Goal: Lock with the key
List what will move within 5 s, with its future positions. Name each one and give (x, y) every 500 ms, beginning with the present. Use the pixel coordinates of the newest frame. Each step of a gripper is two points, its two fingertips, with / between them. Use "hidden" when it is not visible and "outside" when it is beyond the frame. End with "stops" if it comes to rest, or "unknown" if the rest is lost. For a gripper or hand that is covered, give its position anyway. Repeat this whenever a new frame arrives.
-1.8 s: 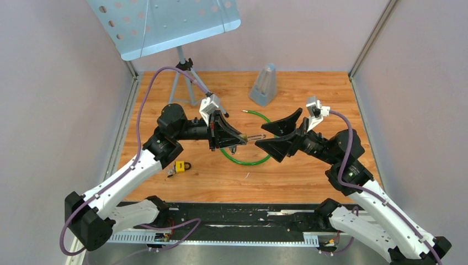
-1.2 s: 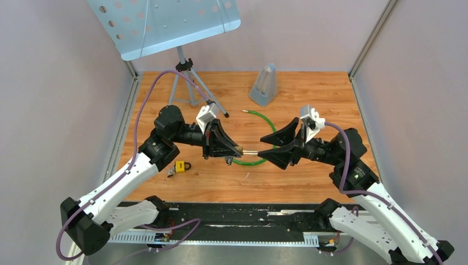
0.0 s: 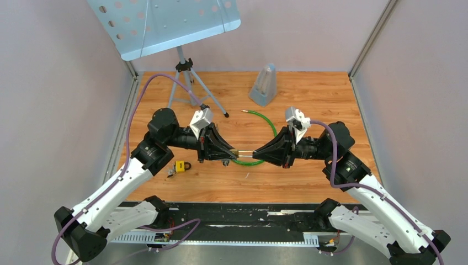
brass padlock: (242, 153) (239, 153) (238, 152) (244, 137) (240, 125) (237, 124) (234, 123) (235, 124) (234, 129) (233, 132) (233, 132)
key with dark keychain: (226, 160) (224, 160) (223, 161) (232, 152) (231, 144) (229, 144) (226, 144) (229, 145) (227, 148) stops
robot's left gripper: (237, 156)/(237, 156) (237, 155)/(237, 155) (237, 156)/(237, 156) (243, 142)/(243, 142) (238, 131)/(238, 131) (232, 129)/(232, 129) (233, 130)/(233, 130) (228, 127)/(230, 139) (232, 134)/(233, 142) (233, 139)/(235, 144) (231, 141)/(232, 146)
robot's right gripper: (252, 156)/(252, 154) (247, 155)/(248, 154) (242, 155)/(242, 153) (241, 148)/(247, 136) (239, 134)/(246, 126) (233, 122)/(235, 112) (229, 120)/(229, 119) (234, 117)/(234, 117) (231, 124)/(231, 123) (229, 126)/(229, 126) (229, 127)/(229, 126)

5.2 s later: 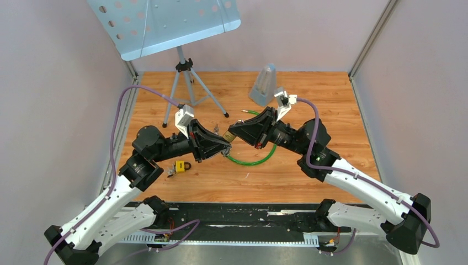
brass padlock: (233, 132) (234, 134) (234, 136) (234, 133) (235, 130) (236, 130) (235, 130) (234, 129) (231, 130) (237, 142) (239, 153)
key with dark keychain: (226, 150) (225, 151) (227, 152) (227, 150) (225, 150) (229, 152) (227, 147) (224, 148) (222, 150) (218, 160) (217, 167)
robot's left gripper: (231, 142)/(231, 144) (231, 145)/(231, 145) (231, 143)/(232, 148) (229, 136)/(233, 151) (224, 122)/(232, 138) (228, 123)/(235, 138) (233, 130)/(236, 138) (235, 132)/(236, 134) (234, 133)/(234, 133) (235, 148)/(235, 148) (236, 158)/(236, 158)
robot's right gripper: (229, 127)/(229, 126) (233, 127)/(233, 126) (231, 129)/(232, 128) (233, 124)/(233, 123) (230, 125)/(231, 125) (230, 124)/(230, 124) (230, 122)/(230, 122) (229, 121)/(230, 121) (237, 120)/(246, 119) (249, 137)/(255, 128) (246, 153)/(247, 150)

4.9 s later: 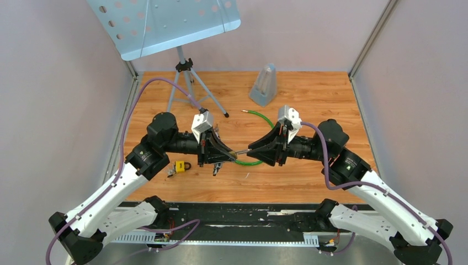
brass padlock: (239, 152) (237, 155) (235, 154) (234, 152) (234, 145) (237, 137) (235, 133) (235, 134) (236, 135) (236, 137) (233, 138)
key with dark keychain: (217, 167) (216, 168) (219, 166) (220, 163) (223, 157) (227, 154) stops
robot's left gripper: (236, 157)/(236, 157) (235, 159)/(235, 159) (234, 161)/(234, 161) (233, 156)/(233, 156) (235, 150)/(235, 150) (236, 142)/(236, 142) (235, 139)/(235, 139) (235, 141)/(235, 141) (232, 136)/(232, 149) (228, 137)/(232, 150) (229, 139)/(233, 148)
robot's right gripper: (247, 153)/(248, 147) (245, 155)/(245, 154) (240, 155)/(240, 153) (234, 152)/(234, 151) (230, 143)/(230, 142) (232, 150)/(240, 132) (228, 135)/(231, 129) (230, 129)/(231, 126) (231, 127)/(232, 126) (233, 128)/(234, 127) (229, 129)/(230, 128)

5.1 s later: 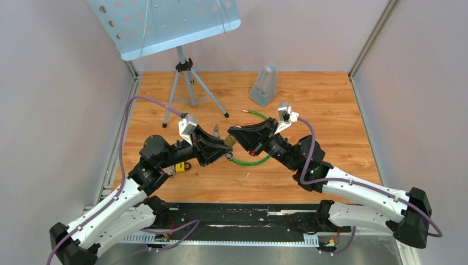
brass padlock: (233, 138) (238, 137) (245, 130) (230, 135) (209, 146) (204, 147) stops
key with dark keychain: (229, 154) (230, 156) (224, 154) (208, 148) (193, 145) (195, 146) stops
green cable lock: (247, 138) (247, 138) (247, 138) (247, 138) (247, 138) (247, 138) (247, 138) (247, 138) (247, 138) (248, 140) (248, 148)
robot's left gripper: (230, 143)/(232, 147) (232, 148)/(232, 148) (231, 152)/(231, 152) (201, 133)/(201, 133) (195, 134)/(195, 134) (196, 136)/(196, 136) (183, 131)/(192, 128) (168, 119)/(187, 114) (166, 119)/(185, 116) (182, 130)/(199, 129) (200, 139)/(212, 138)
robot's right gripper: (228, 130)/(229, 129) (231, 130)/(231, 129) (256, 118)/(257, 117) (228, 126)/(229, 125) (202, 141)/(203, 141) (199, 141)/(200, 141) (197, 137)/(209, 136) (211, 136)/(226, 132) (217, 148)/(226, 144) (225, 149)/(227, 149) (221, 150)/(222, 149)

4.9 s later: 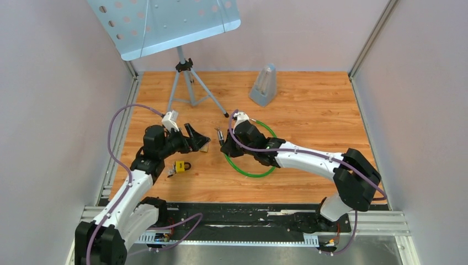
green cable lock: (249, 148) (244, 149) (244, 149) (241, 151) (239, 153) (237, 155) (237, 157) (237, 160) (235, 159) (229, 159) (225, 157)
robot's left gripper: (197, 140)/(209, 139) (209, 137)/(218, 134) (218, 135)/(220, 135) (217, 141)/(218, 141) (217, 137)/(219, 138) (217, 139)/(218, 140) (216, 138)/(218, 139) (222, 135)/(223, 136) (227, 129)/(228, 131) (226, 133)/(225, 136) (224, 129)/(224, 132)
robot's right gripper: (222, 149)/(224, 149) (217, 149)/(218, 149) (215, 148)/(216, 147) (232, 143)/(244, 142) (252, 127)/(267, 125) (251, 130)/(264, 125) (254, 138)/(256, 137) (253, 138)/(254, 137) (251, 141)/(252, 139) (242, 148)/(242, 146) (235, 141)/(236, 139)

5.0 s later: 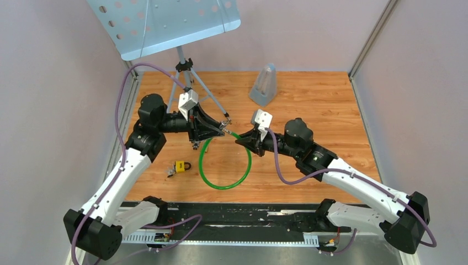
robot's left gripper: (224, 129)/(225, 132) (222, 130)/(223, 133) (223, 127)/(225, 130) (225, 128)/(227, 133) (222, 129)/(226, 144) (219, 125)/(225, 137) (223, 133)/(224, 134) (226, 133)/(227, 135) (225, 127)/(227, 130) (228, 134)/(230, 136) (235, 141)/(236, 144)
robot's right gripper: (236, 141)/(236, 139) (231, 142)/(232, 140) (233, 142)/(234, 140) (234, 142)/(235, 141) (231, 139)/(233, 137) (232, 140)/(234, 138) (232, 140)/(233, 139) (232, 139)/(233, 138) (231, 130)/(233, 128) (234, 134)/(235, 133) (233, 138)/(239, 131)

